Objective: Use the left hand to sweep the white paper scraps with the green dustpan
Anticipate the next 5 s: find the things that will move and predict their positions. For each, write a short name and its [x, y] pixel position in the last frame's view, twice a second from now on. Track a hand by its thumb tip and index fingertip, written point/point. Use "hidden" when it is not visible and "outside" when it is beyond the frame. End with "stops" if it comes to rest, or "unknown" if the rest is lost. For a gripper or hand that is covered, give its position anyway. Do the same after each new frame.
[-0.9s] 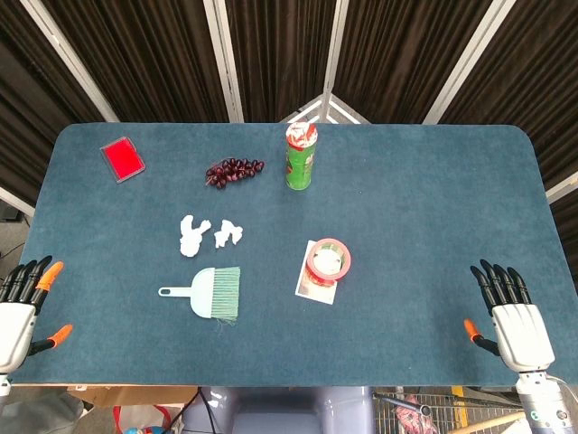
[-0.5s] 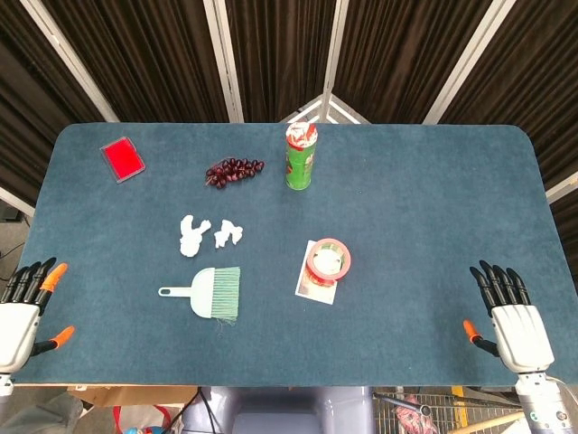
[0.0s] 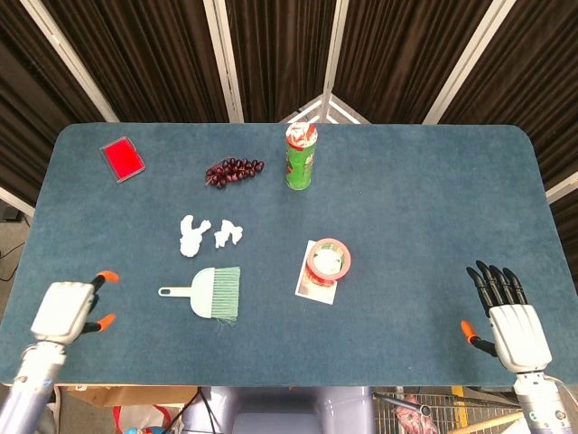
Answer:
green hand brush: [210, 293] [210, 293] [209, 293] [210, 283] [224, 256] [236, 241] [195, 227] [161, 204] [206, 227] [171, 233] [95, 222]
twisted white paper scrap: [194, 227] [194, 227] [194, 227] [194, 227] [194, 227] hidden hidden hidden [155, 217] [154, 216] [145, 217]
small white paper ball: [190, 246] [190, 246] [190, 246] [190, 246] [190, 246] hidden [188, 247] [161, 260] hidden [154, 263] [154, 263]
crumpled white paper scrap: [228, 233] [228, 233] [228, 233] [228, 233] [228, 233] hidden [199, 227] [173, 233] hidden hidden [143, 237]
left robot hand: [114, 316]/[117, 278] [156, 308]/[159, 280] [179, 303]/[183, 284] [183, 291]/[186, 275] [198, 261]/[200, 245] [212, 245]/[214, 229] [173, 233]/[173, 217] [135, 213]/[134, 197] [182, 231]/[183, 217] [146, 241]/[146, 226] [68, 234]/[65, 219]
right robot hand: [463, 323]/[469, 268] [464, 322]/[470, 268] [465, 322]/[471, 267] [465, 322]/[471, 267] [465, 321]/[473, 267] [467, 321]/[477, 266] [469, 323]/[479, 268] [472, 323]/[483, 268] stops

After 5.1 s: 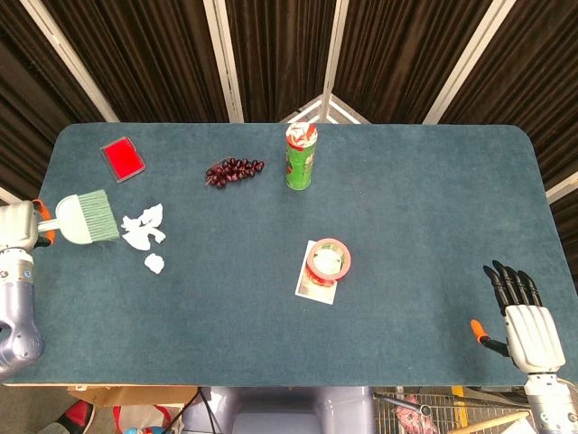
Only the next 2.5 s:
green hand brush: [79, 220] [154, 256] [145, 265] [88, 226] [123, 263] [176, 321]
small white paper ball: [154, 263] hidden hidden [134, 251] hidden [134, 251]
left robot hand: [52, 232]/[48, 218] [126, 260]/[128, 246] [118, 269]/[121, 254] [61, 237]/[59, 222] [93, 274]/[94, 255] [141, 326]/[144, 298]

